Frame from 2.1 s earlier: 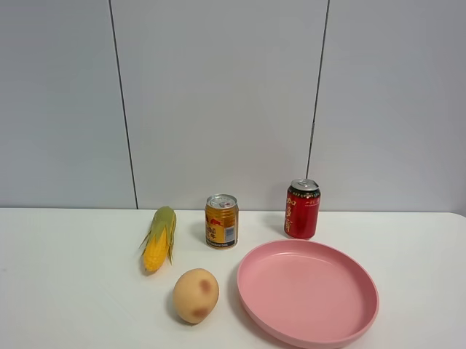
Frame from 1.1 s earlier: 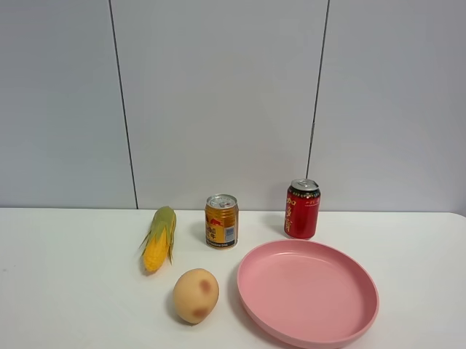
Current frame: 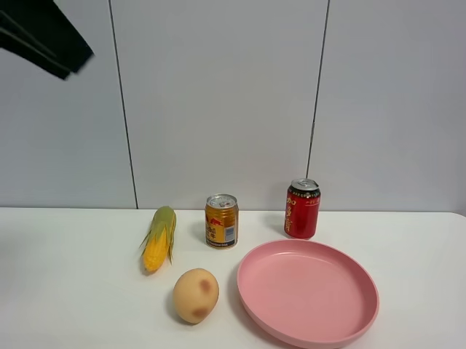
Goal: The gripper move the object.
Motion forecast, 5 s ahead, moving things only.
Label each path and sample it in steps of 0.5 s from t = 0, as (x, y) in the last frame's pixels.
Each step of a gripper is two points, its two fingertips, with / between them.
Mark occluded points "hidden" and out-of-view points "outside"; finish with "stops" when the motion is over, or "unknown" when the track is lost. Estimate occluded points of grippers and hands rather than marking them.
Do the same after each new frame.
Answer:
tan potato with brown spots: (196, 295) (196, 295) (196, 295) (196, 295) (196, 296) (195, 297) (194, 297) (194, 296) (168, 266) (138, 233) (109, 199)
black robot gripper: (84, 64)/(68, 75) (178, 202)/(156, 189) (203, 281)/(182, 259) (204, 309)/(184, 287) (203, 314)/(188, 295) (199, 309)/(189, 296) (198, 308)/(190, 297) (197, 305)/(189, 295) (173, 273)/(160, 264) (146, 237)/(127, 230) (118, 201)/(94, 195)

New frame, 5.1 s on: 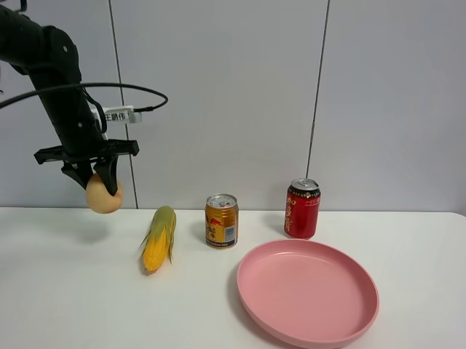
tan potato with brown spots: (104, 193) (110, 213) (114, 227) (115, 230) stops
black robot gripper: (114, 195)/(89, 190) (119, 214)/(96, 209) (124, 228)/(99, 224) (129, 219)/(96, 217) (116, 149)/(70, 147) (82, 57)/(29, 55) outside outside outside outside outside

